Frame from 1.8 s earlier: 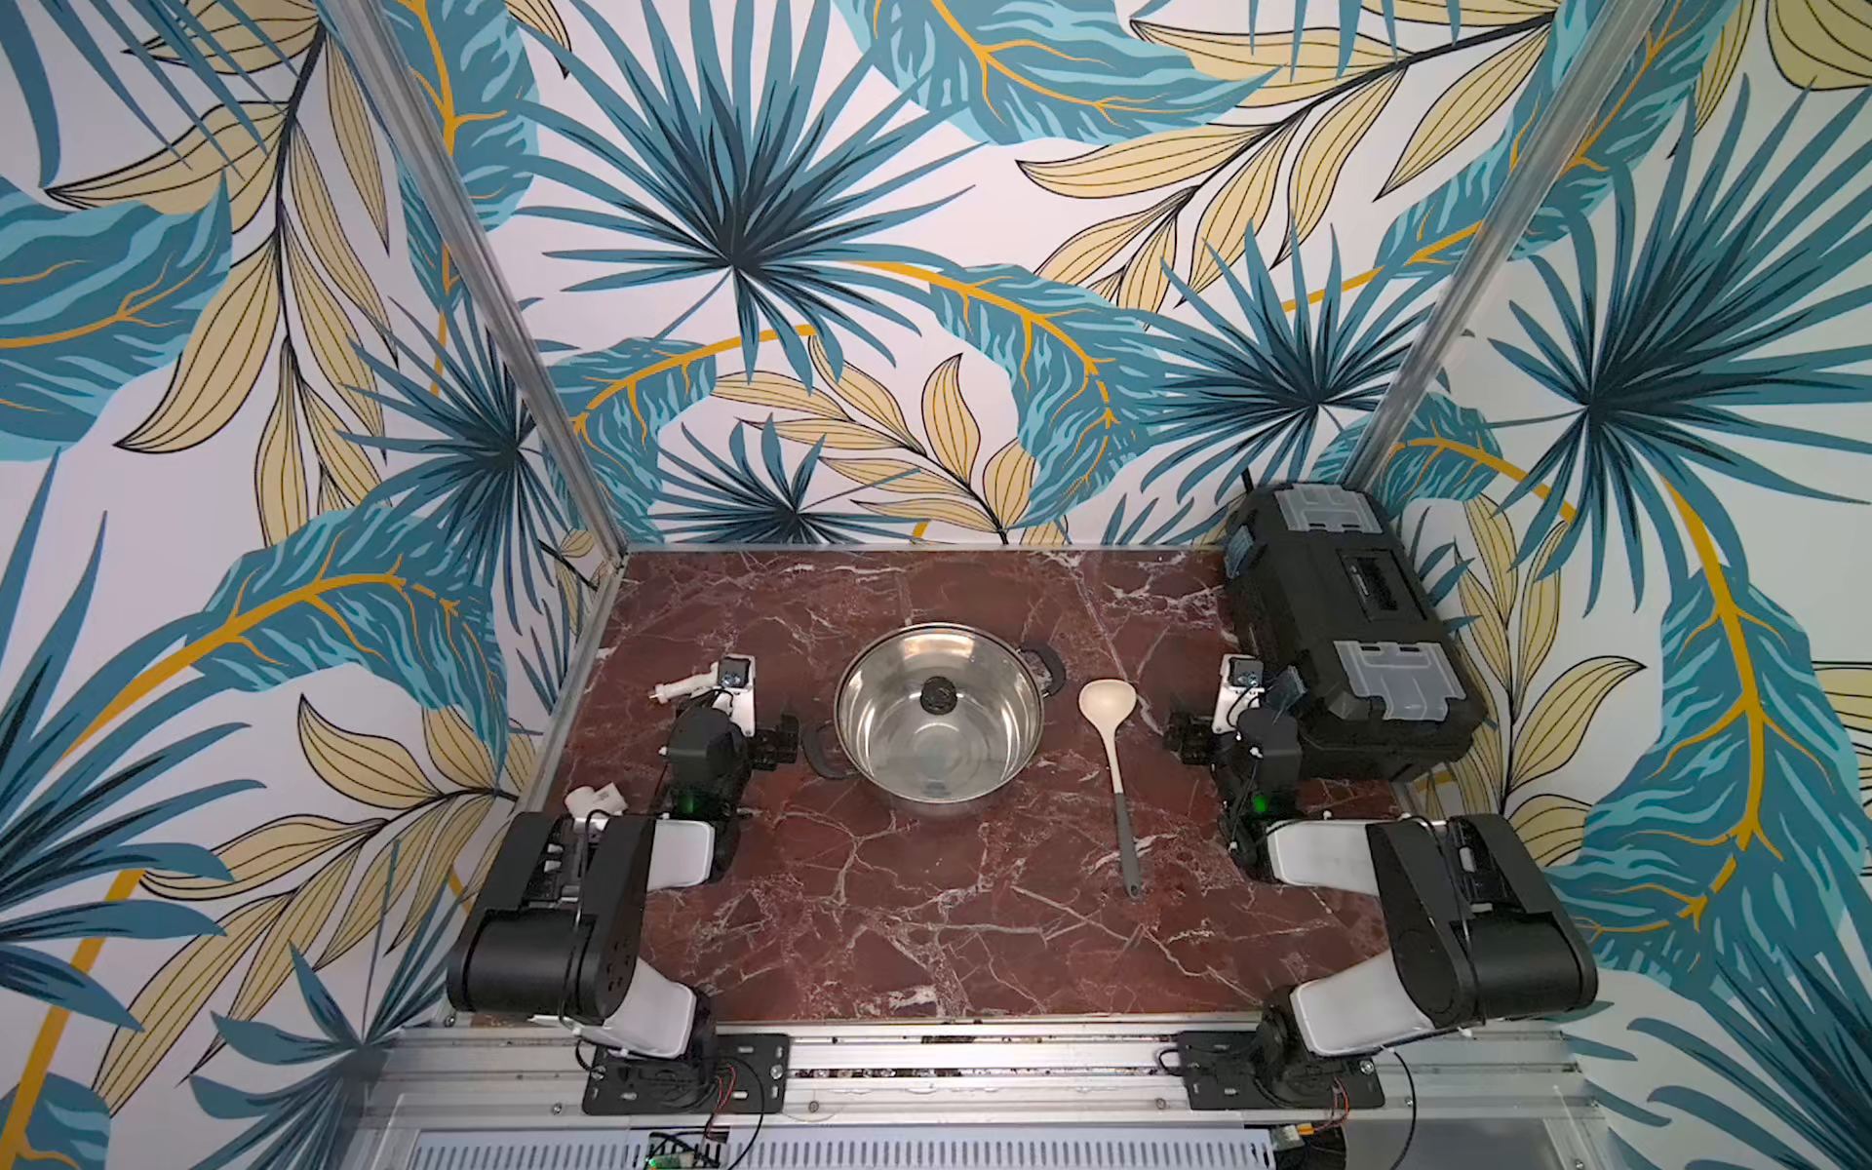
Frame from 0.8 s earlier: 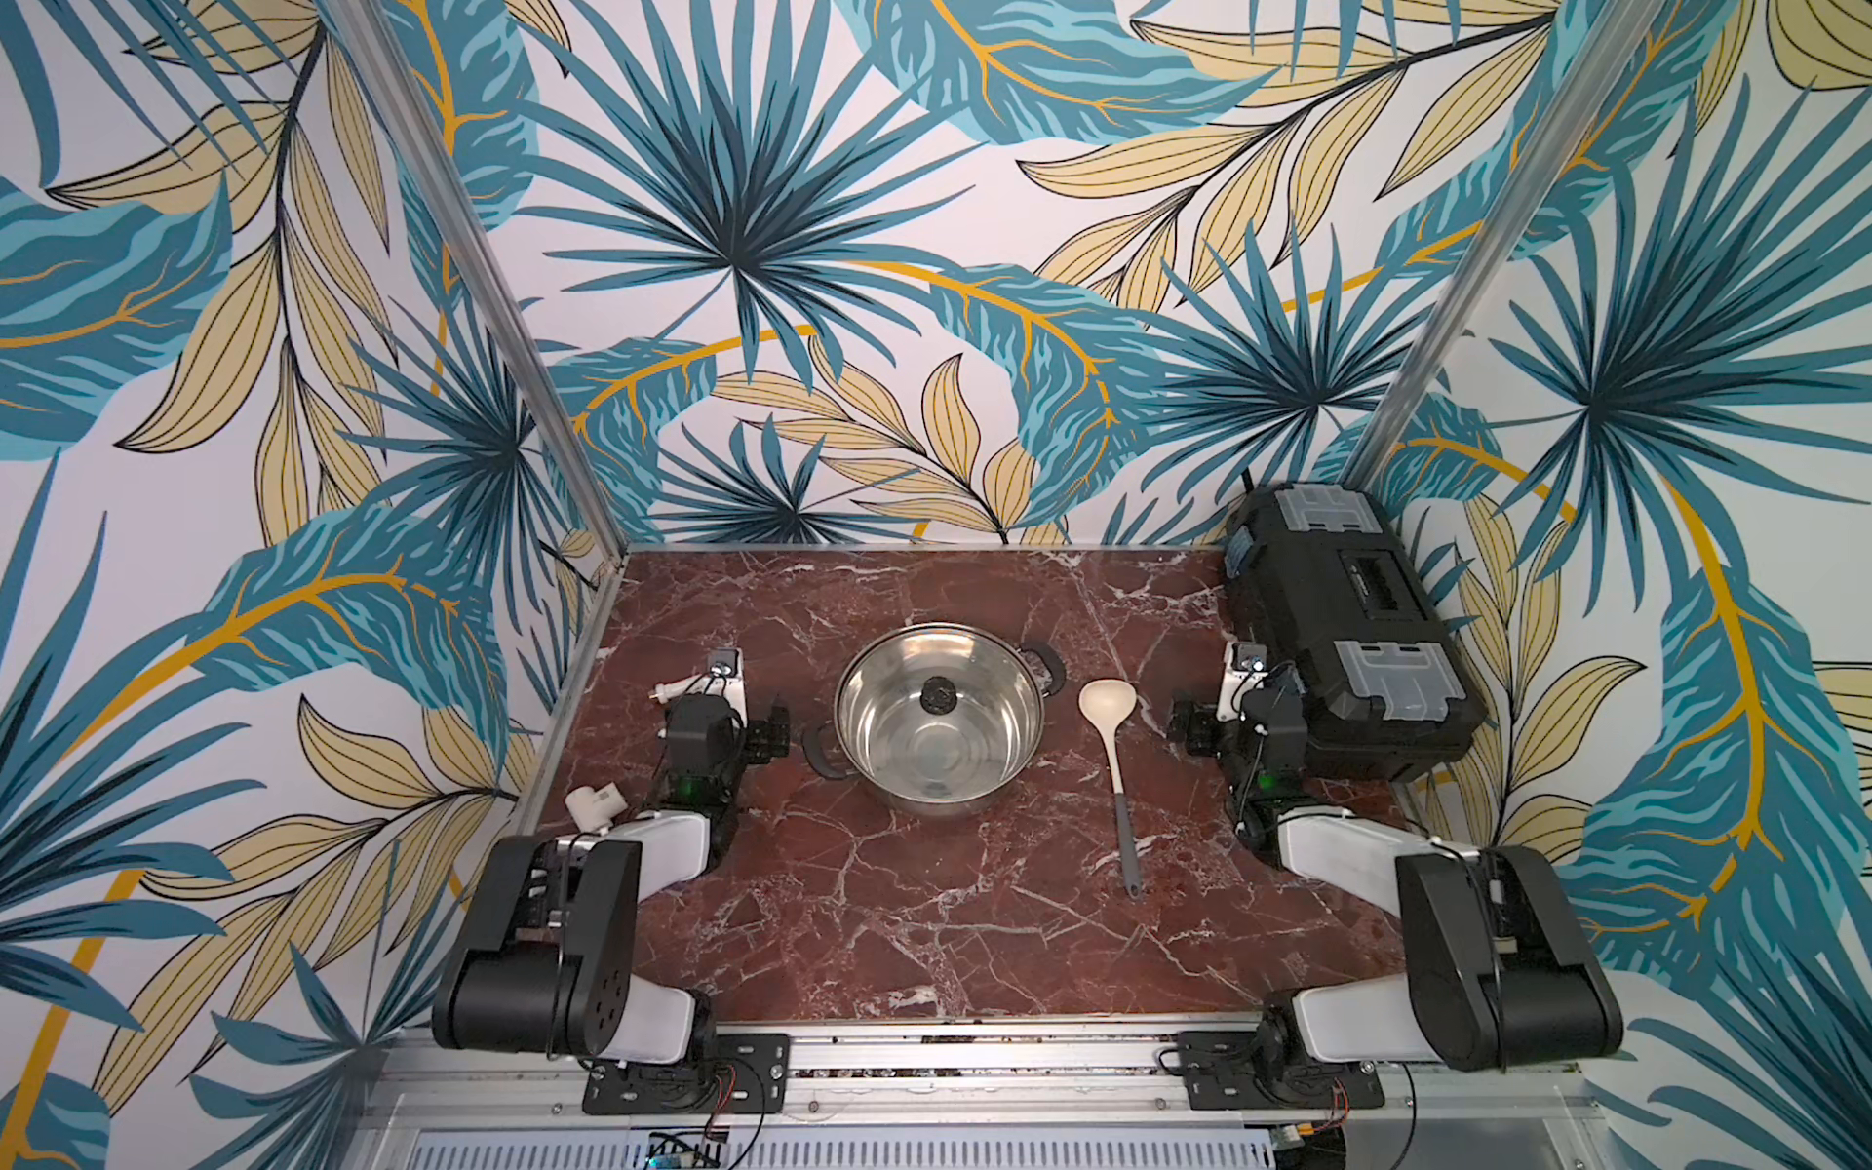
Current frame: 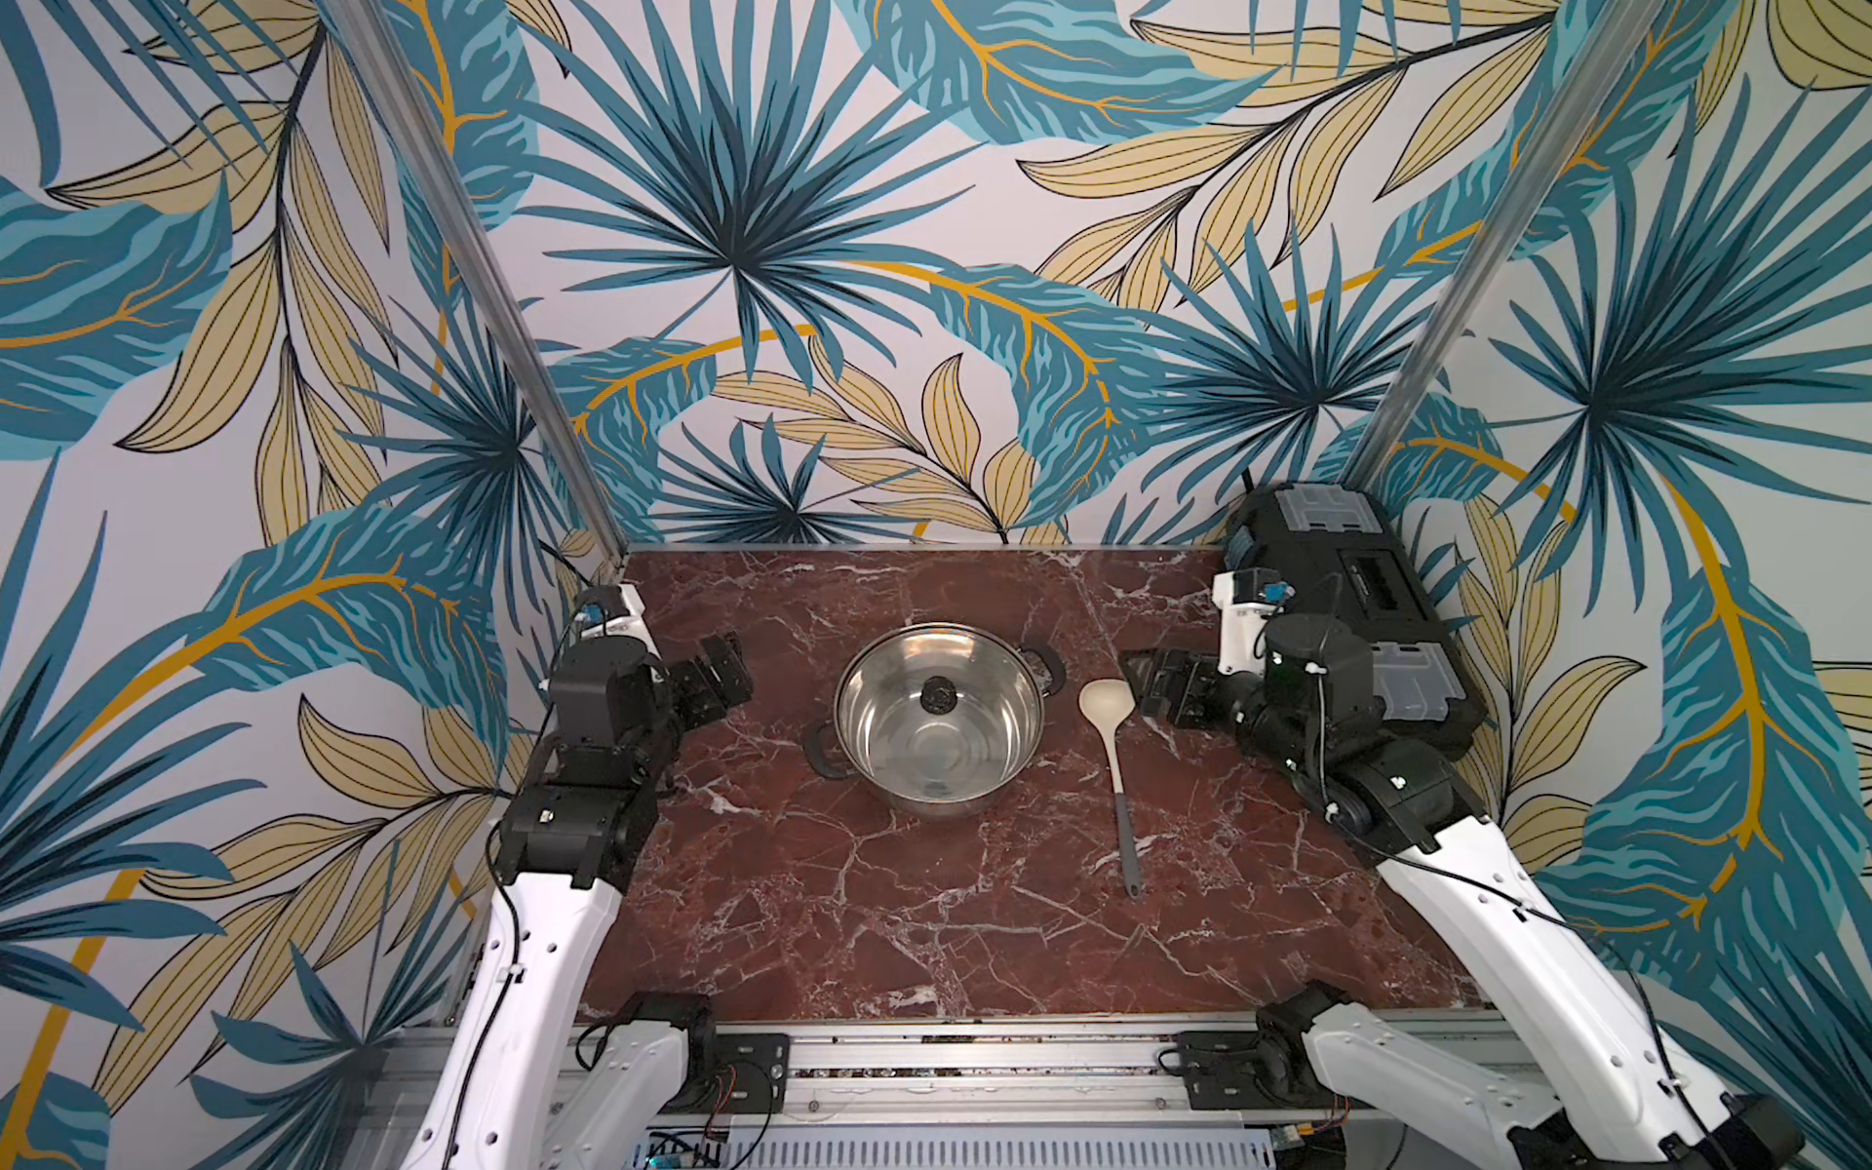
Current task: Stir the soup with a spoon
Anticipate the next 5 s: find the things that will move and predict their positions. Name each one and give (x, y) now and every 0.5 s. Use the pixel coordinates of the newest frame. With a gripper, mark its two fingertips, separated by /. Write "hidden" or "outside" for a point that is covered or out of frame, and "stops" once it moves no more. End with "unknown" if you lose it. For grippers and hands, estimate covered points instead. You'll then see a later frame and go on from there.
glass pot lid with black knob: (939, 711) (939, 711) (939, 711) (939, 711) (939, 711) (939, 711) (945, 711) (1004, 701) (1095, 644) (1124, 598) (1119, 598)
robot's left gripper: (653, 669)/(734, 637) (706, 771)/(778, 749) (724, 801)/(791, 778) (738, 802)/(799, 777) (739, 802)/(799, 777) (740, 806)/(800, 780) (741, 807)/(800, 780) (741, 801)/(798, 772) (747, 783)/(801, 752) stops
robot's right gripper: (1123, 653)/(1191, 660) (956, 680)/(1027, 658) (907, 687)/(963, 665) (917, 692)/(962, 674) (915, 695)/(955, 680) (920, 695)/(953, 686) (927, 695)/(954, 686) (976, 670)/(1007, 658) (1120, 617)/(1152, 614) (1108, 571)/(1134, 573) (1119, 564)/(1143, 569)

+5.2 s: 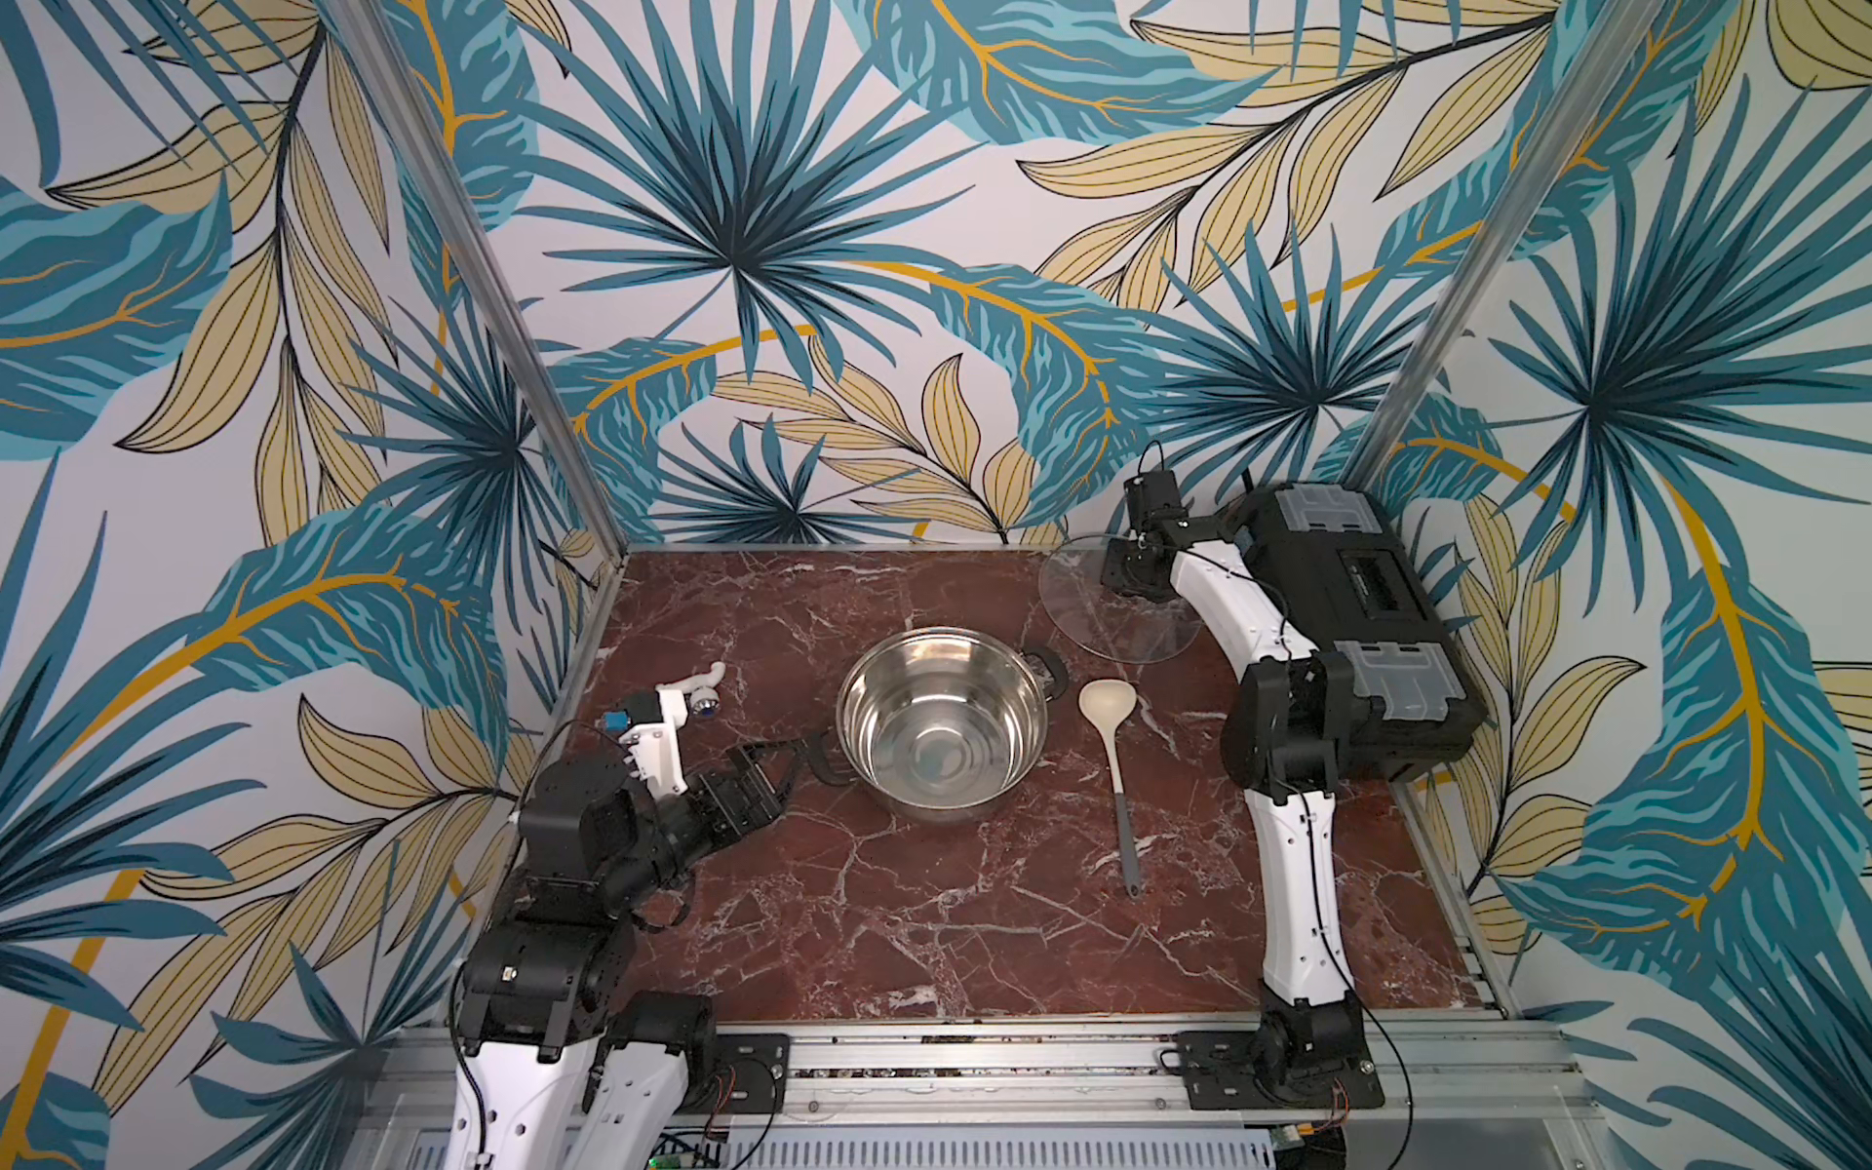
cream spoon with grey handle: (1114, 772) (1114, 772) (1114, 772) (1114, 772) (1114, 772) (1114, 772) (1113, 771) (1137, 749) (1125, 669) (1033, 646) (993, 638)
robot's left gripper: (753, 772)/(805, 743) (753, 770)/(804, 741) (752, 770)/(803, 743) (763, 771)/(813, 747) (862, 809)/(923, 807) (890, 815)/(956, 823) (880, 803)/(945, 813) (897, 784)/(958, 803) (960, 780)/(1018, 844) (946, 764)/(1004, 826) (920, 754)/(968, 795)
robot's right gripper: (1114, 575)/(1138, 579) (1108, 597)/(1131, 602) (1084, 593)/(1139, 608) (1150, 596)/(1212, 614) (1126, 800)/(1165, 807) (1108, 801)/(1135, 806) (1103, 790)/(1119, 793) (1134, 772)/(1140, 773) (1113, 694)/(1117, 697) (1006, 669)/(1010, 673) (968, 662)/(971, 666)

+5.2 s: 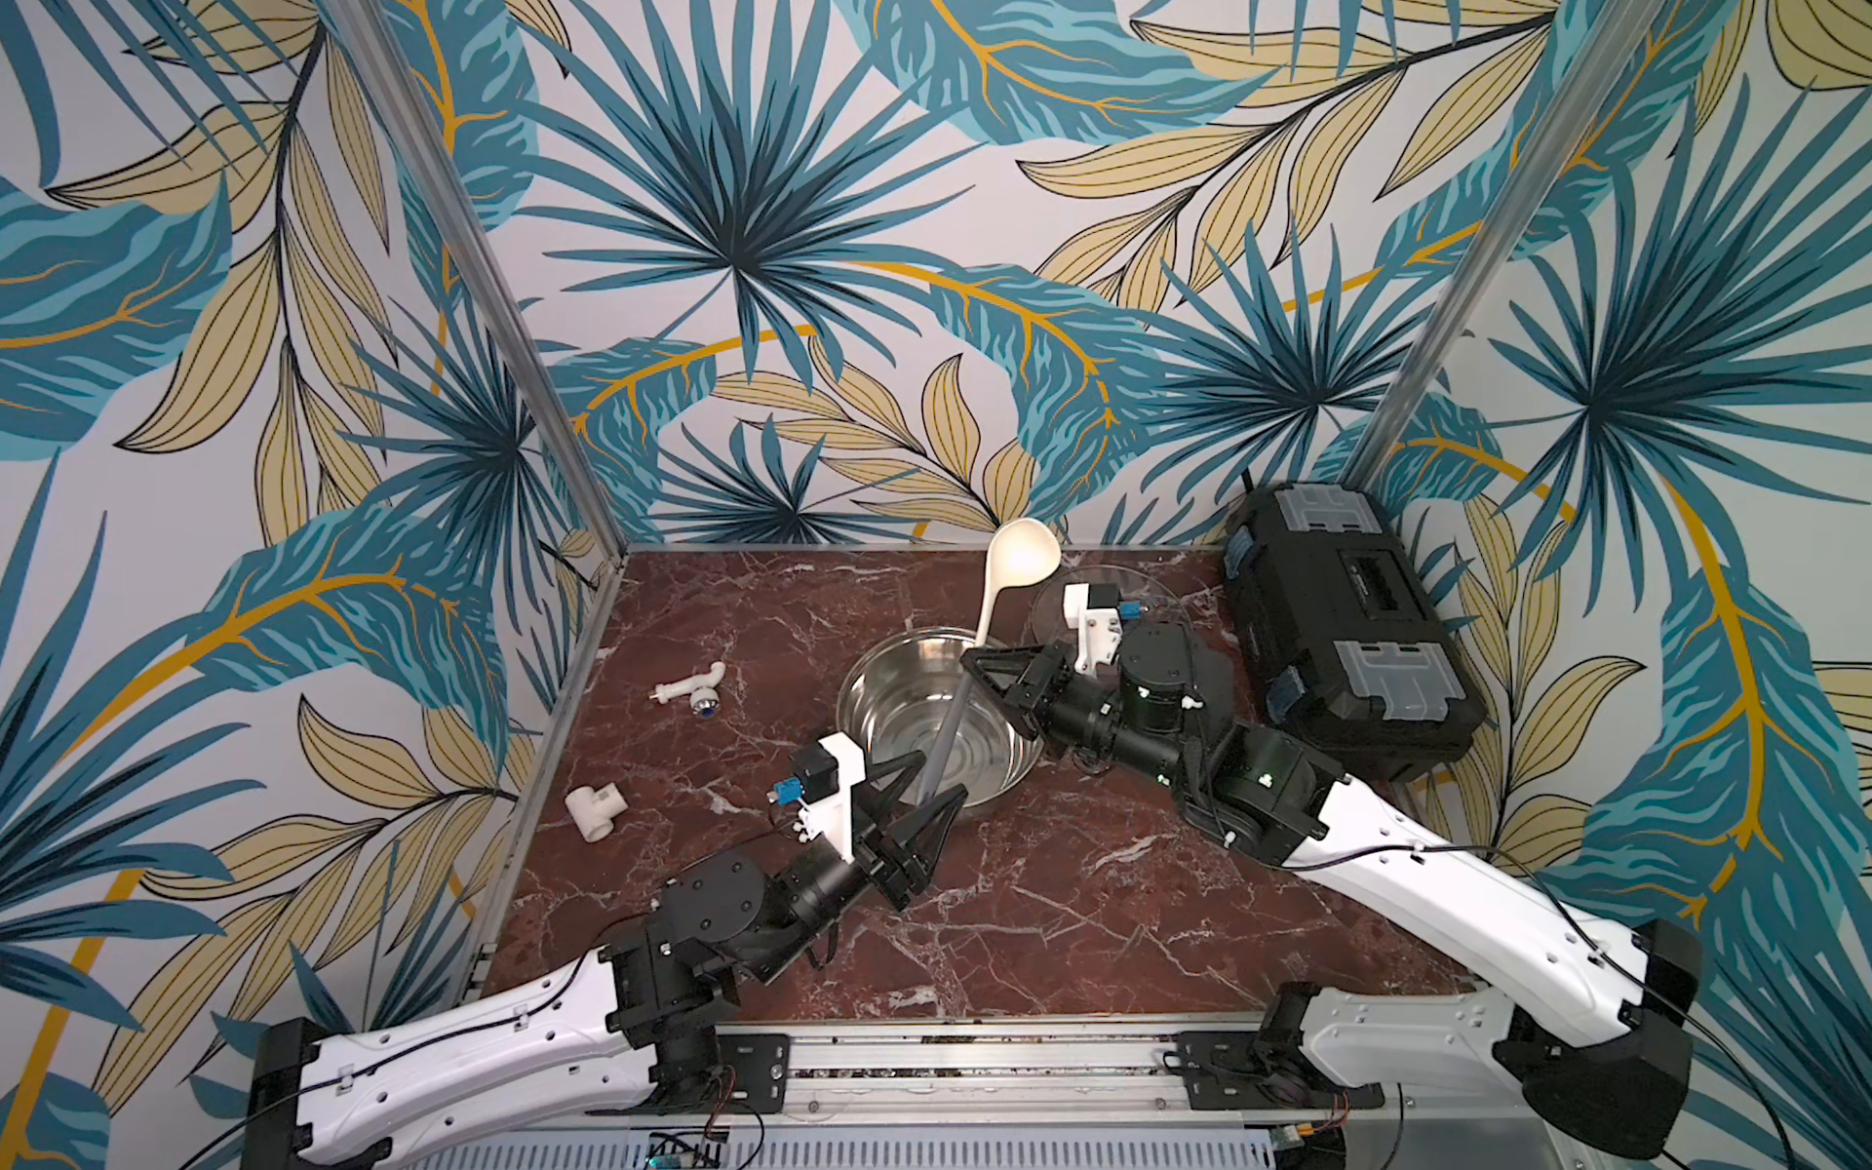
cream spoon with grey handle: (983, 635) (983, 635) (977, 642) (965, 655) (918, 709) (914, 741) (937, 741) (957, 732) (951, 726) (945, 720) (935, 726)
robot's left gripper: (925, 757)/(965, 790) (930, 759)/(958, 783) (933, 761)/(948, 773) (910, 760)/(920, 766) (859, 769)/(872, 774) (892, 748)/(903, 754) (901, 731)/(911, 737) (928, 740)/(938, 746) (857, 766)/(868, 773) (868, 722)/(880, 728) (931, 727)/(941, 733)
robot's right gripper: (965, 661)/(968, 665) (964, 661)/(966, 665) (958, 664)/(961, 668) (948, 662)/(967, 686) (1070, 667)/(1134, 680) (1128, 736)/(1215, 725) (1067, 830)/(1139, 791) (1060, 828)/(1131, 794) (1046, 825)/(1117, 793) (1032, 835)/(1102, 801) (1047, 835)/(1117, 800)

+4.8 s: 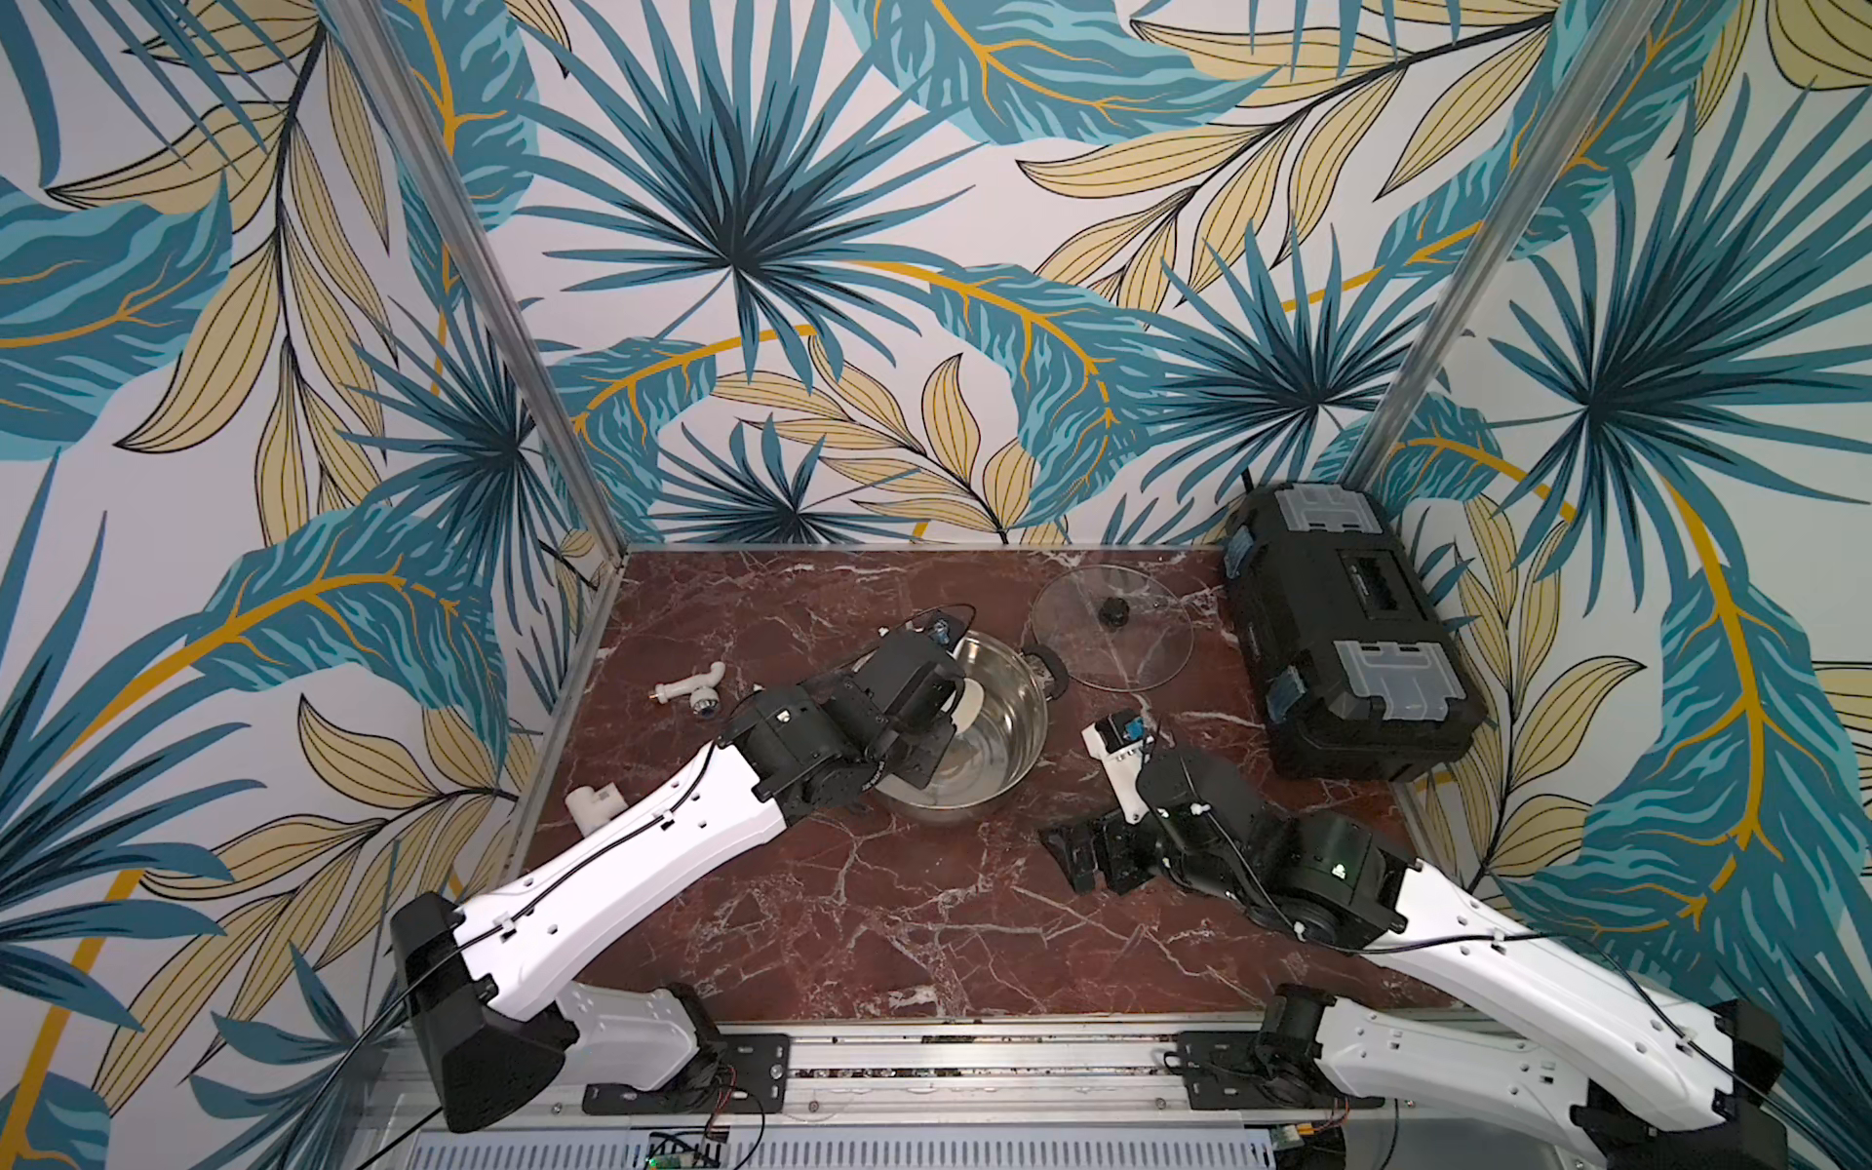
cream spoon with grey handle: (942, 717) (924, 740) (907, 763) (936, 737) (946, 759) (913, 741) (934, 717) (960, 748) (918, 746) (929, 713) (965, 727)
robot's left gripper: (914, 713)/(925, 720) (920, 740)/(931, 746) (874, 753)/(885, 759) (900, 726)/(911, 732) (937, 757)/(948, 763) (867, 732)/(879, 738) (917, 703)/(929, 709) (929, 736)/(940, 742) (862, 752)/(873, 759) (894, 705)/(905, 711) (945, 714)/(956, 720)
robot's right gripper: (1041, 836)/(1111, 802) (1043, 839)/(1113, 803) (1021, 833)/(1089, 790) (1006, 794)/(1075, 748) (1004, 800)/(1070, 746) (1001, 809)/(1063, 752) (1019, 810)/(1082, 754) stops

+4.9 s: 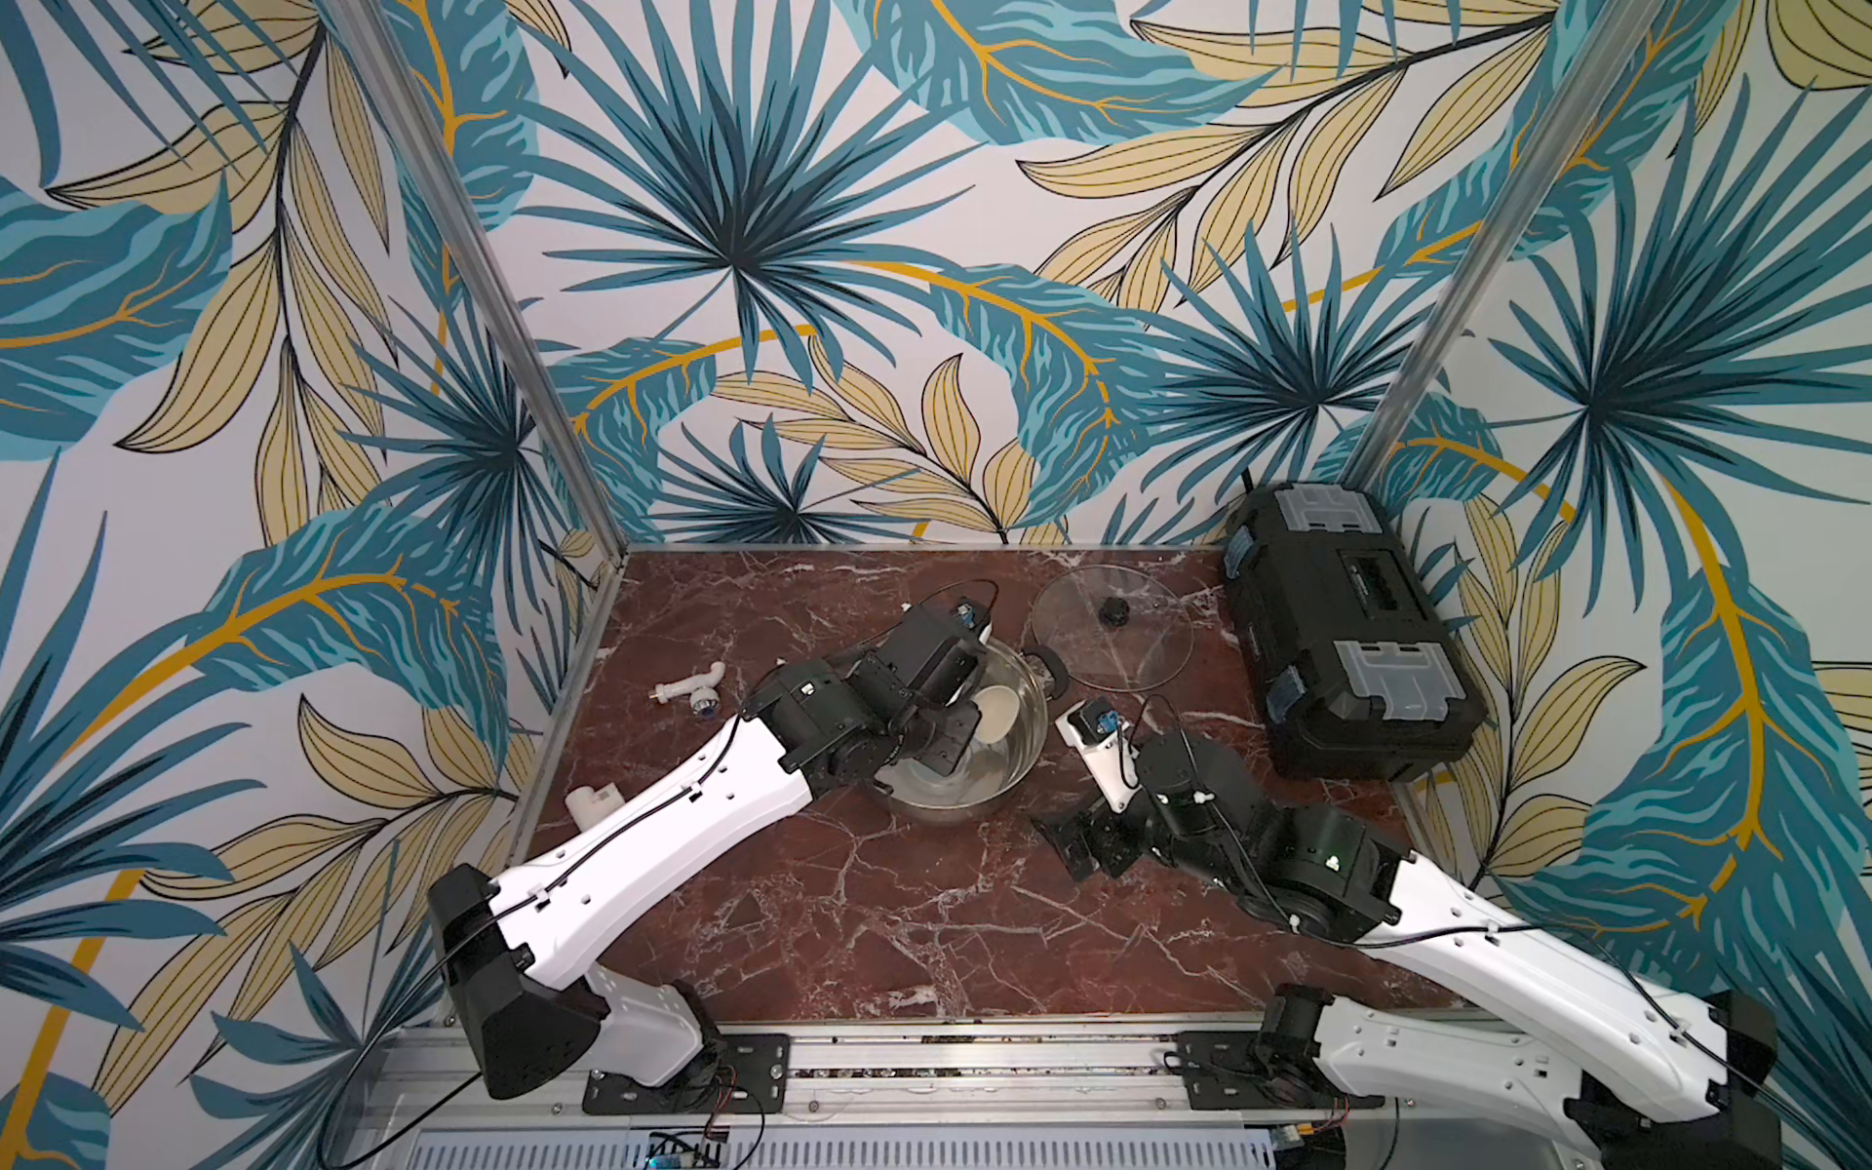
cream spoon with grey handle: (974, 720) (927, 758) (935, 723) (950, 716) (945, 747) (911, 739) (939, 722) (940, 750) (908, 740) (933, 704) (955, 734)
robot's left gripper: (943, 708)/(954, 714) (893, 743)/(904, 750) (877, 722)/(887, 729) (936, 701)/(947, 707) (908, 743)/(919, 749) (863, 735)/(874, 741) (918, 704)/(930, 710) (916, 739)/(927, 745) (863, 737)/(874, 744) (904, 690)/(915, 697) (936, 721)/(947, 727)

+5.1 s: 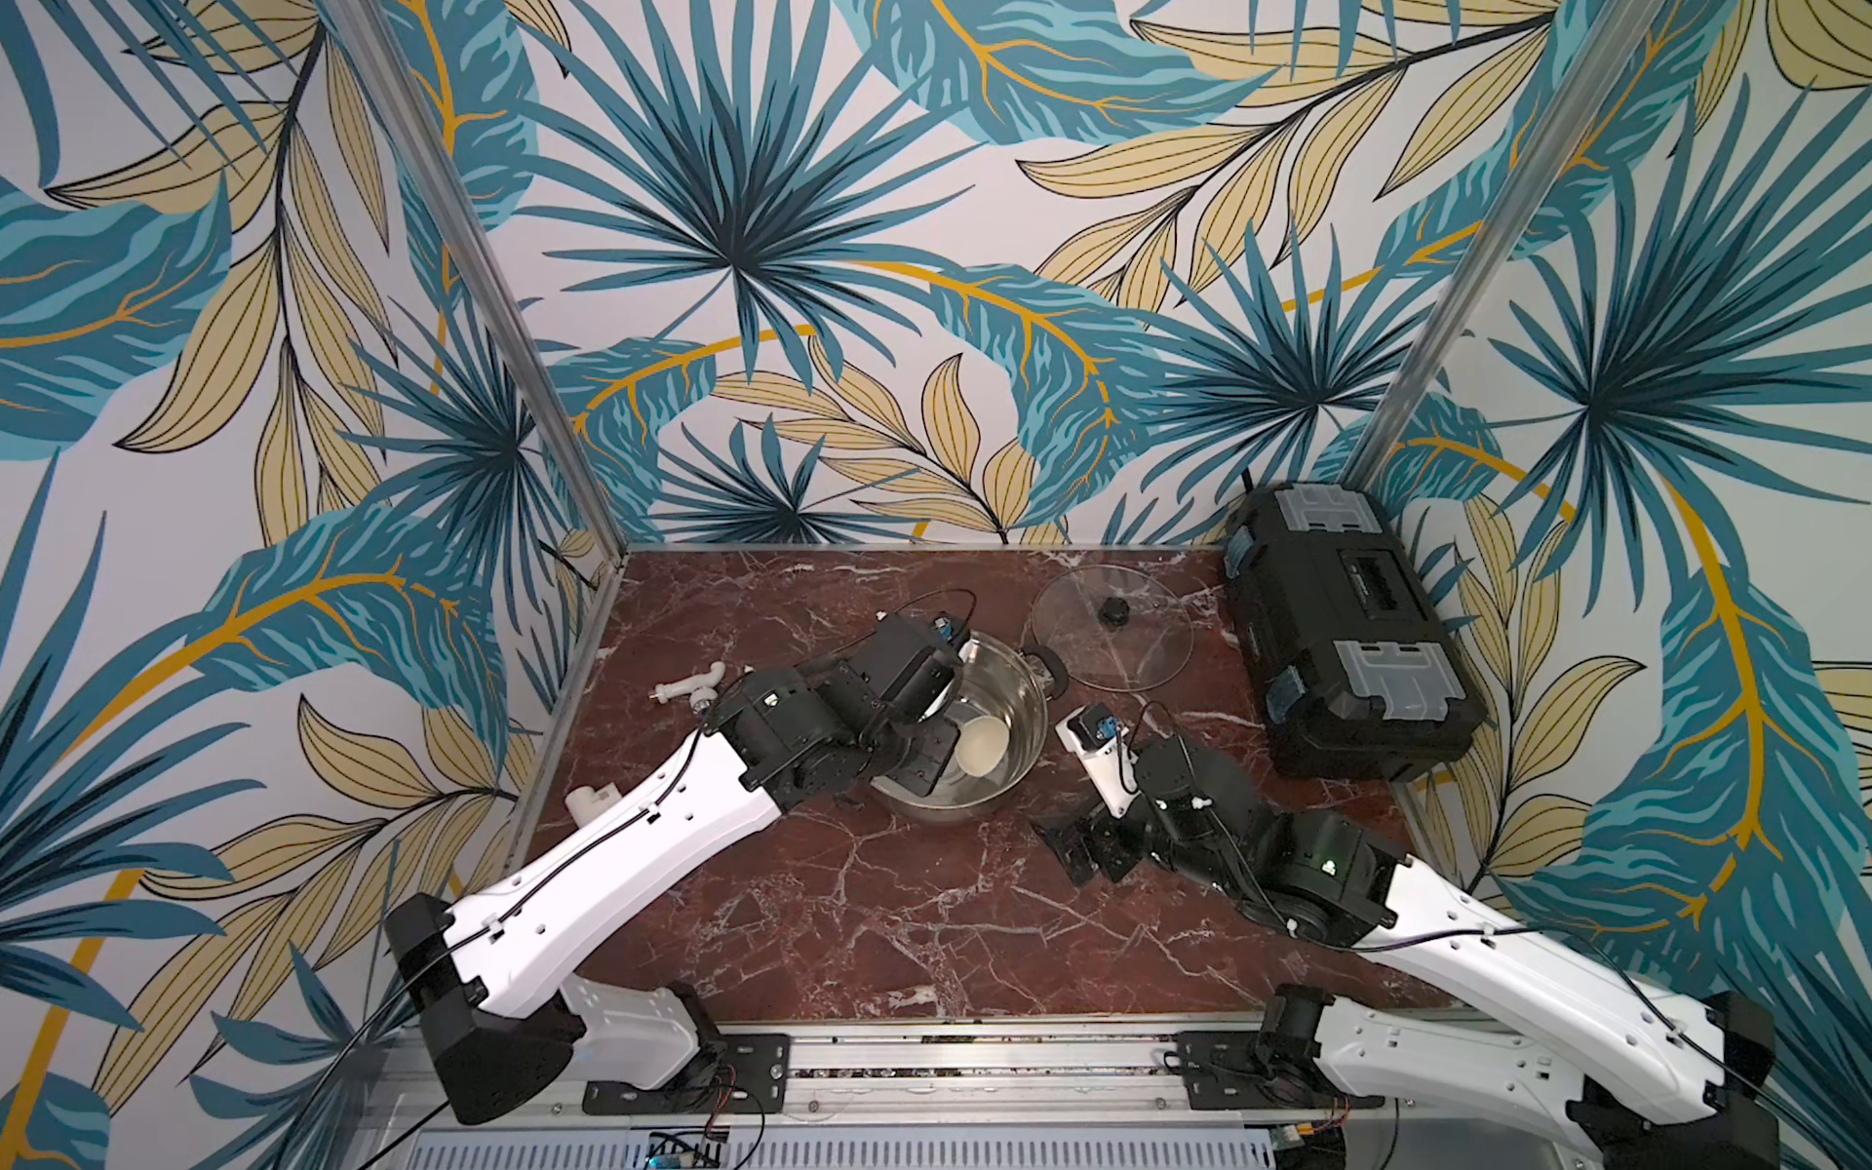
cream spoon with grey handle: (959, 743) (892, 752) (934, 727) (947, 739) (929, 748) (926, 730) (909, 745) (892, 760) (943, 731) (968, 752) (898, 755)
robot's left gripper: (924, 731)/(935, 737) (861, 749)/(872, 756) (903, 701)/(914, 707) (945, 726)/(955, 733) (868, 752)/(879, 759) (913, 706)/(923, 713) (961, 732)/(971, 739) (863, 751)/(874, 758) (914, 705)/(925, 712) (958, 739)/(968, 746) (868, 743)/(879, 750)

